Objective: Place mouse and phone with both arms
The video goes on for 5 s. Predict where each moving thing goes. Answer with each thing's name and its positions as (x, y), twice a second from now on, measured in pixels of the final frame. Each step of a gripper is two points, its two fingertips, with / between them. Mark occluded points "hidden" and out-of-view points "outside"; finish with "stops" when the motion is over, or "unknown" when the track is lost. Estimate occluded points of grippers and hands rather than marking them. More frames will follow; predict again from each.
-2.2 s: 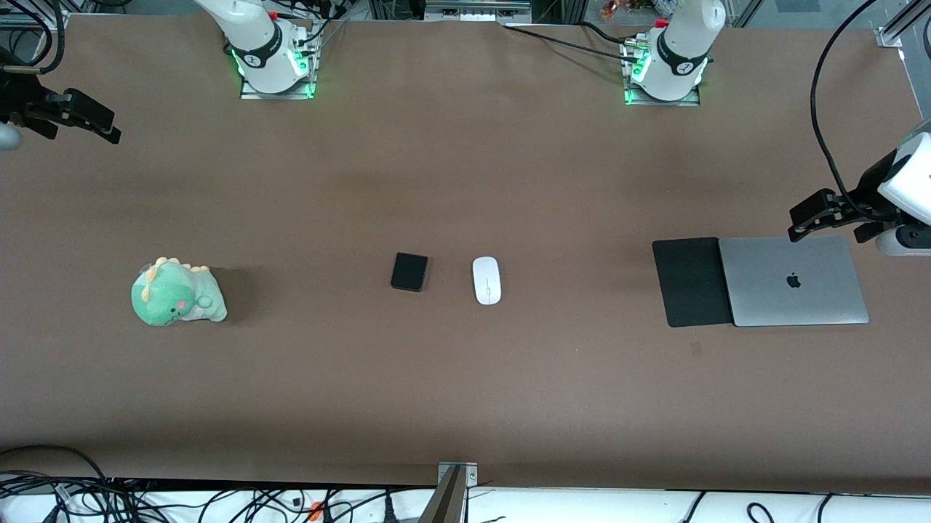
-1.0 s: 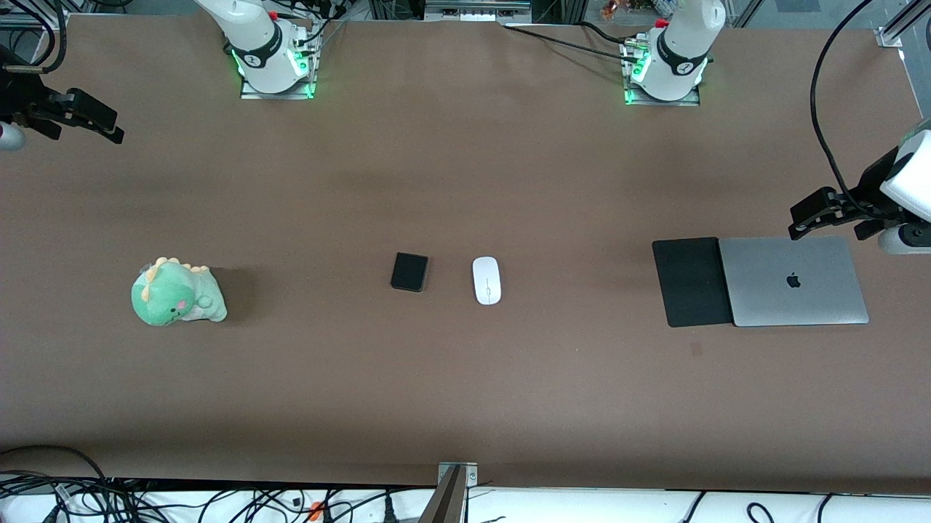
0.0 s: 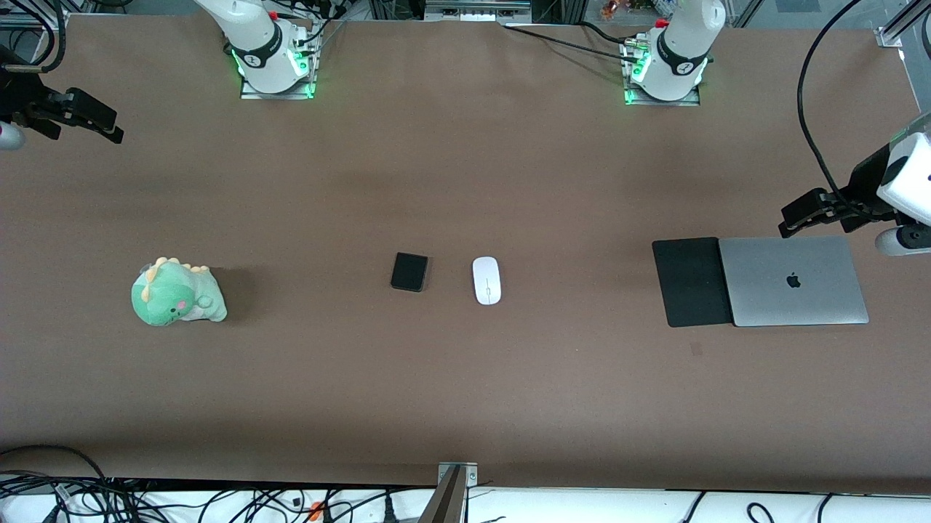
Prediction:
robot's left gripper: (783, 231)/(840, 226) (778, 229)/(835, 223) (777, 229)/(833, 223) (771, 228)/(827, 224) (755, 230)/(810, 227) (712, 247)/(764, 241) (630, 266)/(679, 261) (538, 277)/(583, 277) (482, 272)/(523, 272) (468, 268)/(506, 267) (470, 271)/(507, 270)

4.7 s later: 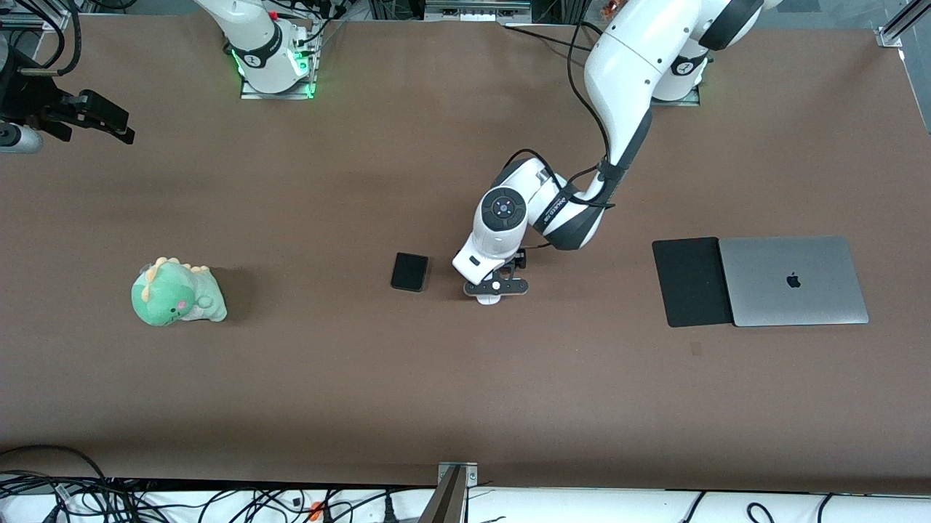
white computer mouse: (486, 280) (486, 281) (487, 281) (499, 285) (570, 304) (641, 323) (698, 317) (719, 302) (708, 293) (702, 299) (700, 301)
robot's left gripper: (468, 269)/(506, 268) (470, 272)/(507, 270) (471, 271)/(504, 269) (475, 273)/(499, 271) (512, 298)/(538, 293) (616, 311)/(645, 304) (695, 308)/(724, 301) (702, 288)/(729, 285) (691, 280)/(717, 278) (686, 291)/(711, 289) (683, 292)/(708, 290)
robot's right gripper: (72, 136)/(129, 138) (74, 136)/(131, 139) (78, 138)/(135, 140) (87, 140)/(143, 140) (114, 147)/(167, 146) (186, 181)/(235, 185) (274, 231)/(317, 239) (342, 259)/(382, 268) (372, 263)/(409, 271) (383, 263)/(420, 272) (390, 266)/(426, 273)

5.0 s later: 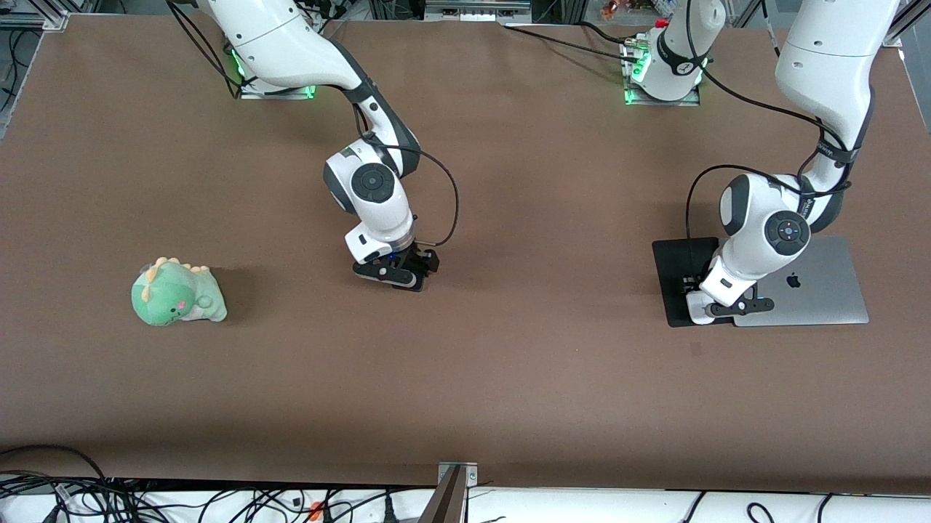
small black folded phone: (409, 272) (409, 272) (408, 272) (399, 275) (356, 289) (316, 297) (288, 289) (275, 286) stops
robot's left gripper: (683, 292)/(708, 290) (678, 293)/(704, 290) (692, 303)/(732, 299) (749, 289)/(798, 285) (787, 250)/(844, 248) (805, 227)/(858, 231) (799, 214)/(858, 220) stops
robot's right gripper: (390, 266)/(426, 273) (389, 272)/(424, 278) (393, 273)/(423, 278) (380, 275)/(410, 280) (347, 292)/(380, 294) (293, 302)/(326, 301) (266, 293)/(297, 291) (257, 291)/(292, 288) (248, 291)/(287, 288) (229, 276)/(270, 276) (183, 238)/(228, 239)

